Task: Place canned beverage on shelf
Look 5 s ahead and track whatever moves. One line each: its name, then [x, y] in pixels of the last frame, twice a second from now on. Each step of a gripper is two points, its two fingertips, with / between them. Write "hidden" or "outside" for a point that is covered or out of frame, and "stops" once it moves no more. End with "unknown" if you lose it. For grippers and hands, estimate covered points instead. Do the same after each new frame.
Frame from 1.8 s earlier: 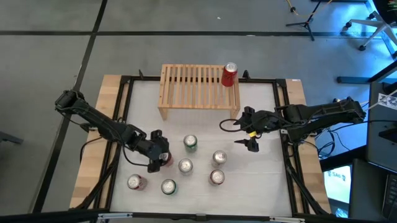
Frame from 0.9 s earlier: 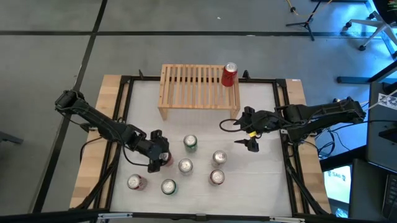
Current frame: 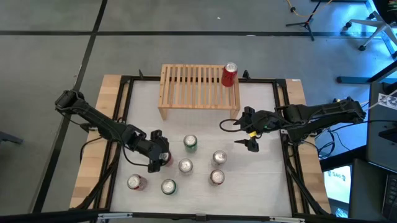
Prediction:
red soda can: [166, 159] [166, 159] [165, 160] [165, 160] [165, 161] [165, 162] [165, 161] [167, 156] [168, 150] [169, 145] [173, 133]
robot's left gripper: [168, 149]/[167, 162] [168, 149]/[168, 162] [168, 151]/[167, 163] [167, 152]/[167, 164] [167, 152]/[166, 165] [164, 154]/[163, 166] [165, 155]/[164, 167] [166, 152]/[166, 163] [170, 142]/[171, 153] [171, 138]/[173, 149] [173, 127]/[175, 137]

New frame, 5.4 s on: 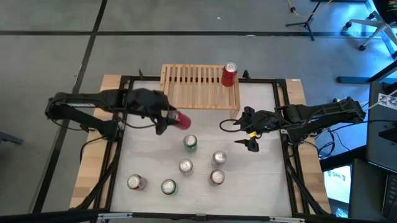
red soda can: [179, 119] [179, 103] [179, 88] [176, 78] [172, 76] [170, 79] stops
robot's left gripper: [177, 109]/[179, 120] [175, 90]/[179, 99] [176, 78]/[180, 86] [171, 67]/[176, 73] [168, 66]/[172, 72] stops

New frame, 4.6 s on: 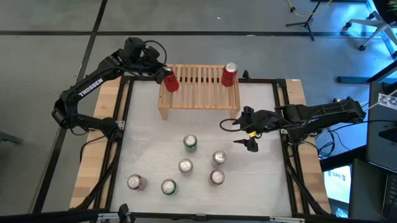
robot's left gripper: [168, 67]/[173, 73] [167, 66]/[172, 72] [167, 66]/[172, 72] [168, 67]/[173, 73] [169, 69]/[176, 77] [172, 63]/[178, 72] [172, 63]/[179, 71] [173, 65]/[178, 76] [183, 90]/[182, 104] [174, 69]/[183, 81] [171, 55]/[181, 63]

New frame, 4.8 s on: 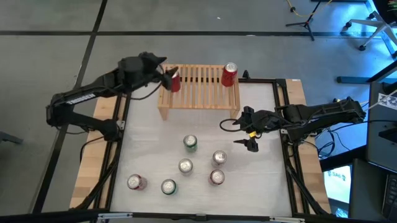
robot's left gripper: [167, 58]/[178, 67] [171, 55]/[181, 63] [171, 63]/[180, 72] [172, 66]/[181, 75] [169, 70]/[178, 79] [170, 70]/[177, 79] [173, 70]/[177, 80] [174, 67]/[177, 77] [175, 67]/[178, 77] [173, 65]/[177, 75] [173, 64]/[176, 74]

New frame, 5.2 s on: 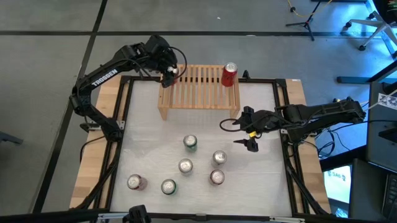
robot's left gripper: [173, 64]/[176, 74] [173, 64]/[176, 74] [173, 64]/[176, 74] [171, 62]/[176, 74] [172, 58]/[177, 70] [179, 58]/[184, 70] [190, 73]/[192, 87] [195, 90]/[197, 104] [196, 113]/[199, 126] [171, 148]/[178, 157] [144, 167]/[157, 172]

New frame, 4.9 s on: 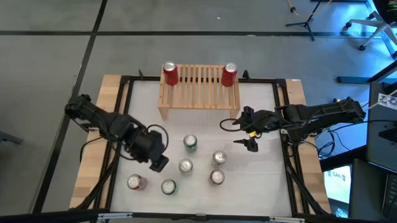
robot's left gripper: [148, 163]/[159, 169] [134, 177]/[148, 181] [131, 184]/[145, 189] [129, 179]/[143, 184] [124, 181]/[139, 183] [126, 183]/[141, 184] [128, 184]/[143, 185] [128, 183]/[142, 184] [124, 182]/[138, 184] [127, 183]/[140, 187] [128, 181]/[140, 186]

